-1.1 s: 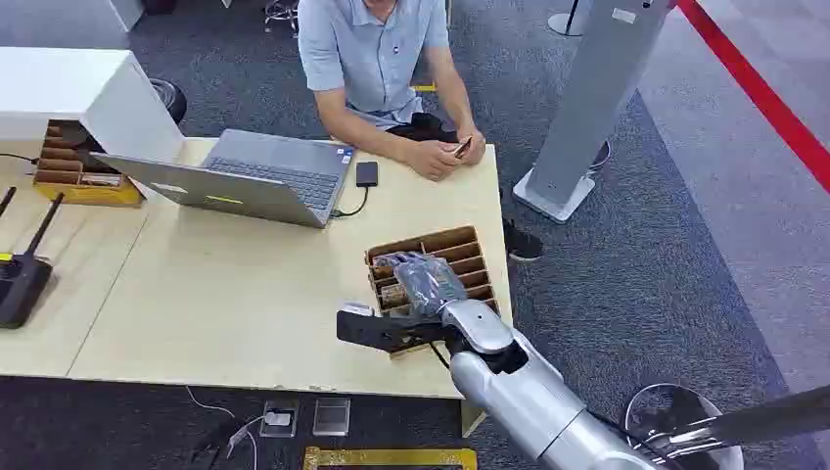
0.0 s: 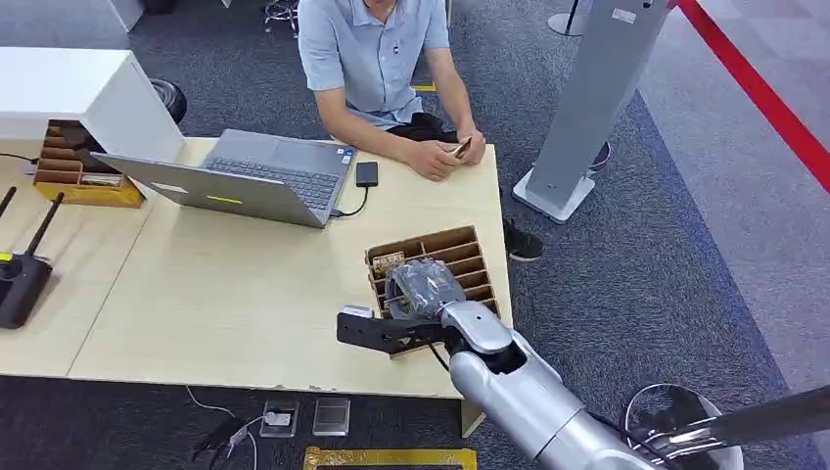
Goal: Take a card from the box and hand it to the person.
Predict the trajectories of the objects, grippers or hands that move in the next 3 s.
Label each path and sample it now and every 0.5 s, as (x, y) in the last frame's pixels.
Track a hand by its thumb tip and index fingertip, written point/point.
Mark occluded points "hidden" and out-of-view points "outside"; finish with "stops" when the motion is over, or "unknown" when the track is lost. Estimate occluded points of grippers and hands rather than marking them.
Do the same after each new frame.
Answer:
small printed card: (390, 262) (395, 264) (404, 261) (435, 244) (437, 225) (440, 206) (439, 201)
robot hand: (390, 277)/(390, 267) (391, 278)/(391, 267) (399, 271)/(399, 259) (422, 246)/(427, 234) (427, 228)/(431, 217) (432, 210)/(434, 199) (431, 207)/(432, 190)
human hand on the left: (458, 147)/(462, 161) (458, 147)/(462, 161) (458, 147)/(462, 161) (457, 148)/(460, 163) (455, 157)/(452, 176) (452, 165)/(444, 188) (444, 170)/(435, 197)

